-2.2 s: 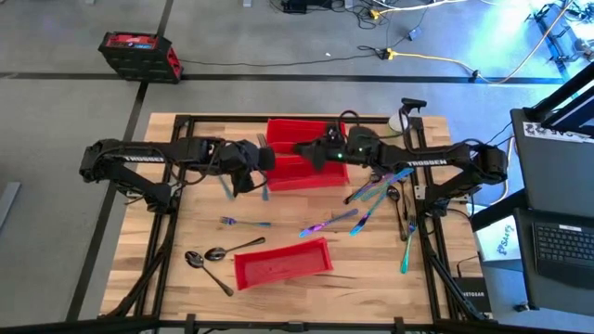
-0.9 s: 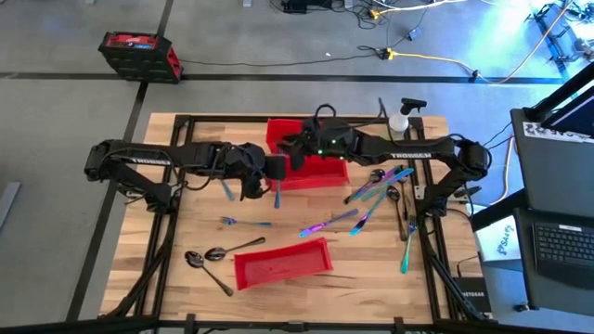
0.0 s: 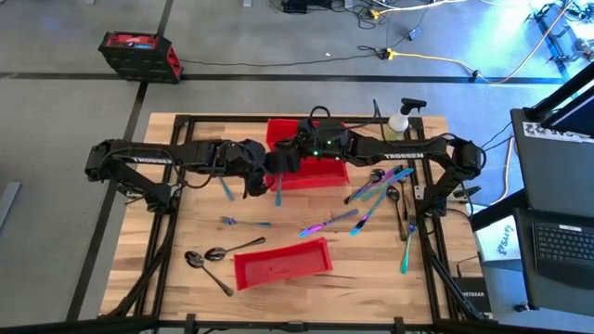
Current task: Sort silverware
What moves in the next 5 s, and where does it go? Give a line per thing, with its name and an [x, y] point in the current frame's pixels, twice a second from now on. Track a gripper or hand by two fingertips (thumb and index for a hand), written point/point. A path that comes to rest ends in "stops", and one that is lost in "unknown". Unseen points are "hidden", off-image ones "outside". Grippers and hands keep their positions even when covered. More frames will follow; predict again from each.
large iridescent fork: [280, 173] [289, 170] [282, 171] [273, 197] [271, 204] [271, 204] [271, 204] [271, 204] [272, 206] [277, 212] [283, 211]
robot's left gripper: [282, 161]/[281, 161] [290, 157]/[286, 159] [278, 148]/[275, 152] [266, 155]/[263, 161] [264, 195]/[263, 203] [260, 203]/[262, 209] [263, 214]/[267, 219] [263, 215]/[267, 220] [265, 217]/[265, 217] [266, 218]/[266, 218] [277, 226]/[277, 226]
robot's right gripper: [274, 145]/[274, 145] [278, 142]/[278, 142] [287, 127]/[287, 127] [288, 132]/[288, 132] [289, 131]/[289, 131] [288, 149]/[291, 139] [290, 153]/[293, 140] [291, 157]/[293, 144] stops

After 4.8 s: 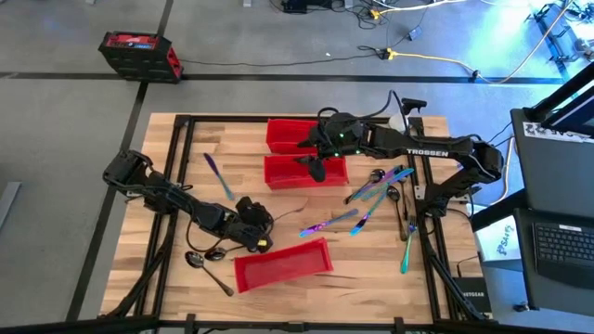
large iridescent fork: [281, 215] [286, 204] [306, 166] [310, 135] [309, 122] [309, 123] [310, 128] [306, 131] [301, 135] stops
hand on the left: outside outside outside [252, 317]/[241, 309] [257, 310]/[245, 302] [264, 307]/[253, 300] [270, 313]/[258, 304] [276, 313]/[263, 305] stops
robot's left gripper: [273, 222]/[273, 222] [276, 208]/[276, 208] [287, 164]/[287, 164] [290, 125]/[290, 125] [299, 111]/[299, 111] [301, 118]/[301, 118] [304, 122]/[303, 122] [304, 123]/[301, 126] [302, 128]/[298, 130] [291, 136]/[286, 137] [294, 131]/[289, 133]
robot's right gripper: [293, 159]/[296, 147] [304, 143]/[307, 130] [327, 136]/[330, 121] [332, 136]/[335, 121] [333, 131]/[337, 117] [334, 133]/[339, 119] [335, 136]/[340, 122] [335, 137]/[340, 123] stops

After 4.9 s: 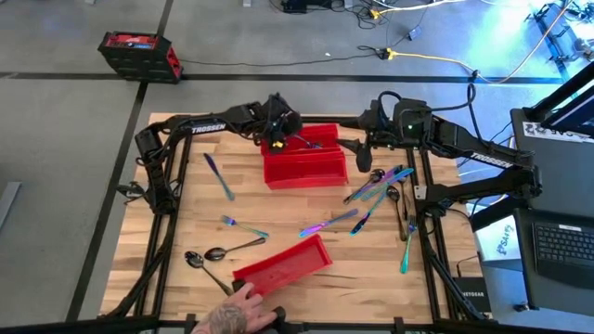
robot's left gripper: [291, 132]/[287, 134] [295, 121]/[293, 126] [262, 151]/[262, 155] [255, 152]/[255, 152] [251, 146]/[251, 146] [261, 150]/[261, 150] stops
robot's right gripper: [335, 140]/[339, 126] [335, 145]/[337, 131] [302, 136]/[306, 123] [288, 120]/[288, 120] [286, 119]/[286, 119] [291, 126]/[291, 126] [292, 127]/[292, 127] [291, 128]/[291, 128] [289, 132]/[289, 132] [283, 123]/[283, 123] [283, 119]/[283, 119]

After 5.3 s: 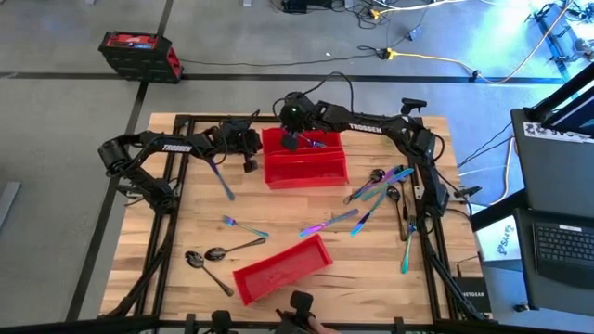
large iridescent fork: [303, 138] [303, 140] [303, 140] [303, 139] [303, 140] [303, 142] [303, 142] [303, 142] [303, 145] [302, 151] [303, 154]
hand on the right: [304, 331]/[310, 318] [310, 332]/[316, 320] [314, 332]/[321, 323] [313, 332]/[320, 324] [311, 332]/[318, 328] [304, 332]/[311, 328] [303, 332]/[310, 322] [305, 331]/[312, 318] [306, 332]/[312, 324] stops
robot's right gripper: [284, 125]/[284, 125] [287, 138]/[290, 127] [293, 133]/[296, 125] [293, 134]/[296, 128] [293, 130]/[294, 129] [283, 136]/[285, 128] [282, 131]/[286, 120] [284, 129]/[287, 121] [287, 126]/[287, 125] [285, 115]/[285, 115] [286, 111]/[286, 111]

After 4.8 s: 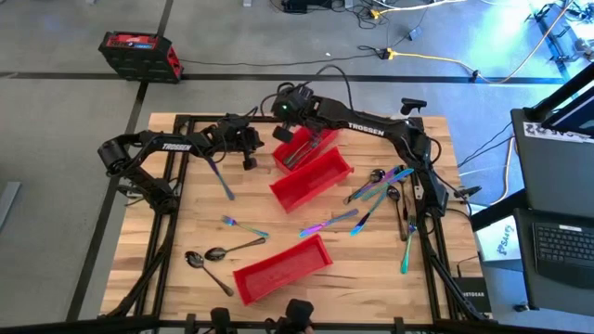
large iridescent fork: [303, 154] [303, 154] [303, 154] [303, 154] [303, 155] [303, 155] [303, 155] [303, 150] [303, 144] [303, 140] [303, 139]
red plastic bin: [311, 180] [311, 180] [311, 180] [311, 180] [311, 180] [311, 180] [311, 180] [310, 178] [309, 173] [308, 169] [307, 166]
dark metal fork: [301, 150] [301, 150] [301, 150] [301, 150] [301, 150] [301, 150] [301, 150] [301, 148] [302, 143] [303, 139] [303, 137]
hand on the right: [303, 332]/[309, 326] outside outside outside outside outside [304, 330]/[315, 321] [298, 324]/[313, 316] [296, 315]/[315, 310] [302, 308]/[322, 308] [309, 305]/[328, 308]
robot's right gripper: [284, 110]/[284, 110] [286, 126]/[286, 126] [284, 133]/[285, 129] [283, 137]/[284, 129] [299, 146]/[296, 140] [288, 158]/[288, 158] [277, 156]/[277, 156] [277, 154]/[277, 154] [282, 137]/[282, 137] [284, 129]/[284, 129] [290, 121]/[290, 121]

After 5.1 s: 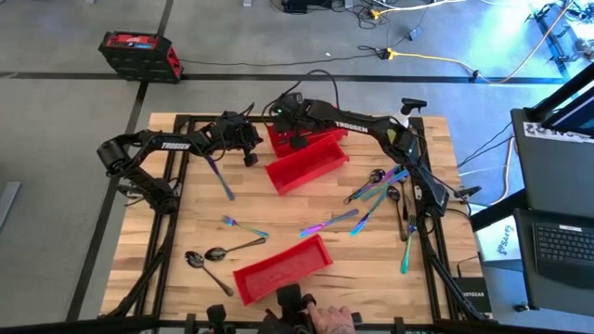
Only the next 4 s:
hand on the right: [310, 304]/[329, 308] [327, 313]/[343, 298] [334, 318]/[349, 308] [338, 322]/[353, 314] outside [313, 319]/[330, 315] outside outside outside
robot's left gripper: [263, 141]/[263, 141] [261, 145]/[261, 145] [262, 147]/[262, 147] [262, 147]/[262, 147] [261, 147]/[261, 147] [261, 148]/[261, 148] [263, 149]/[263, 149] [272, 154]/[272, 154] [281, 179]/[281, 179]
robot's right gripper: [291, 119]/[291, 119] [310, 101]/[310, 101] [318, 103]/[318, 103] [321, 119]/[321, 119] [321, 127]/[321, 127] [298, 103]/[298, 103] [312, 159]/[312, 159] [327, 191]/[327, 190] [337, 206]/[337, 202]

